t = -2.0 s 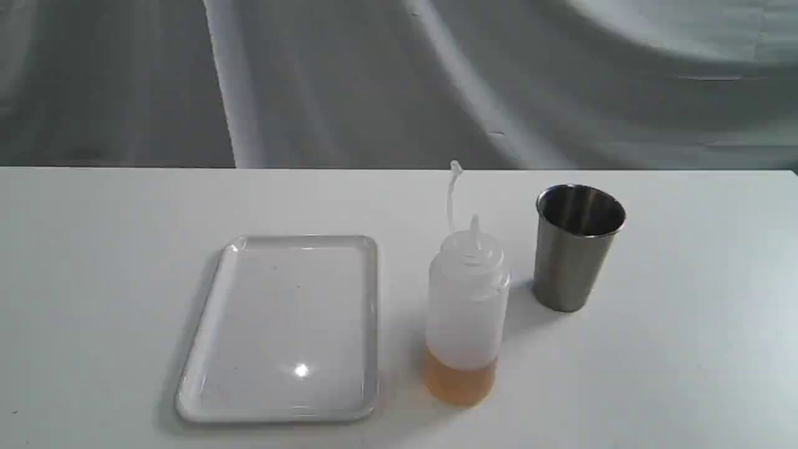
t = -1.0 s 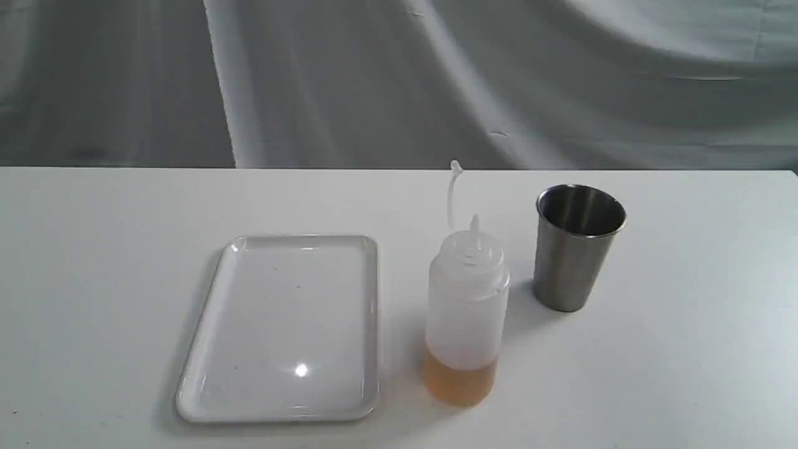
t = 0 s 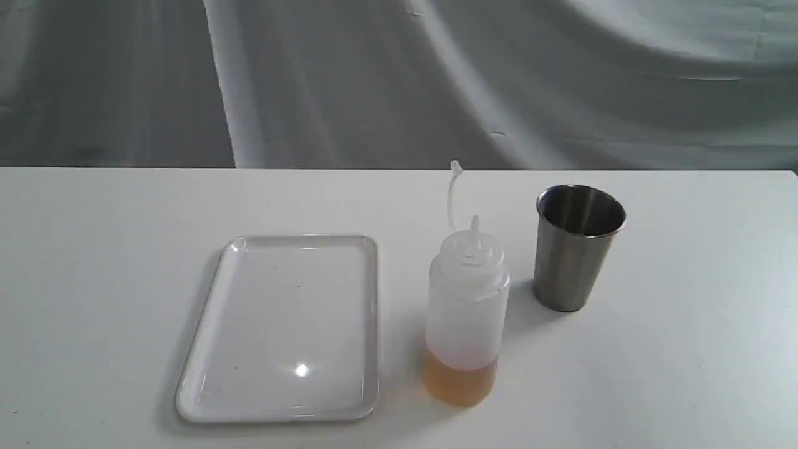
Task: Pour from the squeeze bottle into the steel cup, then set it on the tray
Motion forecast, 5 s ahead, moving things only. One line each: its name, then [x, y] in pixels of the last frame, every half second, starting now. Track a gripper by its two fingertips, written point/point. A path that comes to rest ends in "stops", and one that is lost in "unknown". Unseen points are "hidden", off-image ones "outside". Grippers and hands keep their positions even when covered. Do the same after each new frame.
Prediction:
robot's right gripper: outside outside [571, 250]/[571, 250] [548, 367]/[548, 367] [518, 379]/[569, 359] [491, 387]/[592, 348] [488, 380]/[588, 339] [450, 356]/[545, 319] [420, 334]/[510, 299] [426, 332]/[505, 302] [438, 325]/[501, 309]

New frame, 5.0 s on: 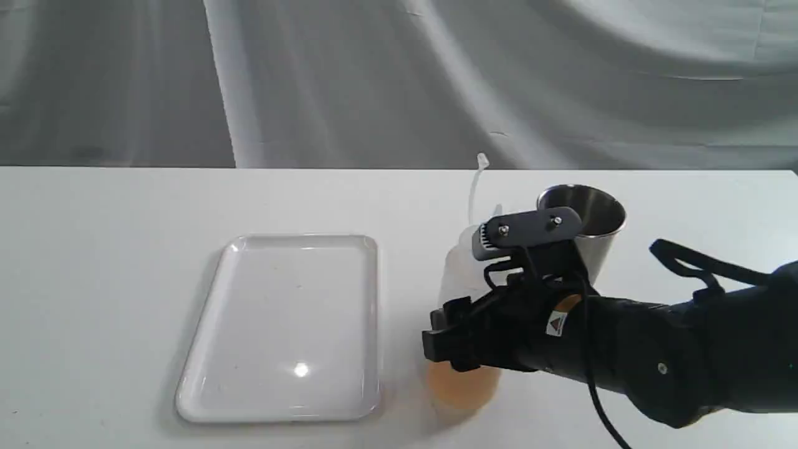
translucent squeeze bottle with amber liquid: [475, 318] [556, 244] [711, 172] [751, 168] [737, 203] [732, 193] [726, 183] [727, 174] [726, 167] [726, 163] [708, 190]
robot's right gripper: [438, 325]/[501, 309] [506, 263]/[573, 252] [658, 194]/[736, 169] [718, 194]/[794, 148] [703, 224]/[769, 178] [717, 205]/[777, 148] [717, 232]/[757, 167] [750, 207]/[784, 137] [738, 205]/[769, 134] [733, 202]/[768, 133] [720, 214]/[738, 146]

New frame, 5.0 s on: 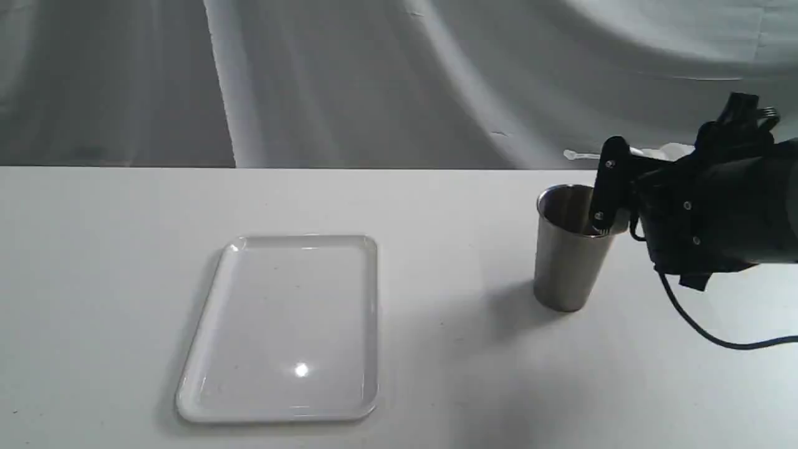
translucent squeeze bottle with amber liquid: [708, 190] [708, 168] [712, 148] [715, 127] [717, 114] [719, 112] [719, 110] [719, 110] [715, 125] [716, 136] [719, 139]
robot's right gripper: [720, 214]/[738, 146] [723, 189]/[735, 120] [731, 186]/[736, 117] [742, 133]/[742, 61] [739, 132]/[723, 63] [742, 131]/[719, 64] [748, 130]/[718, 65] [748, 130]/[720, 64] [729, 149]/[735, 78] [713, 169]/[759, 108] [700, 166]/[774, 131]

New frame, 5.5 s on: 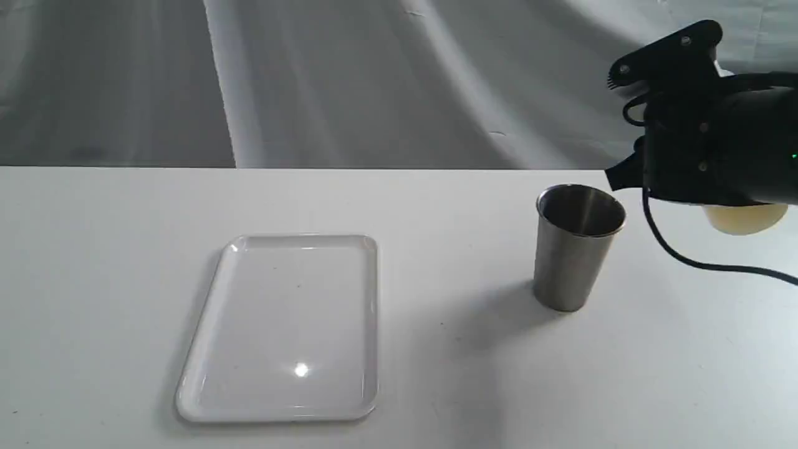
translucent squeeze bottle with amber liquid: [723, 142] [631, 123] [538, 105] [462, 110] [400, 137] [358, 184] [315, 231] [281, 272] [284, 287] stops
robot's right gripper: [682, 156]/[761, 129] [622, 147]/[697, 128] [498, 125]/[562, 110] [436, 94]/[497, 79] [365, 152]/[421, 136] [285, 186]/[341, 164] [261, 243]/[317, 213] [252, 289]/[306, 254] [258, 305]/[310, 268] stops

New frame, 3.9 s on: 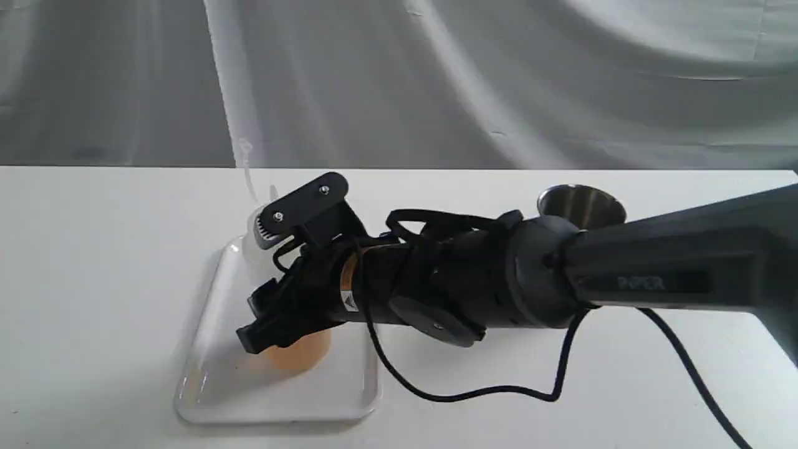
robot's right gripper: [258, 305]/[311, 269] [257, 306]/[307, 265] [257, 306]/[306, 265] [257, 306]/[306, 265] [242, 311]/[311, 254] [252, 272]/[325, 215] [269, 241]/[353, 181] [356, 246]/[450, 168] [542, 296]/[643, 207] [737, 245]/[739, 244] outside

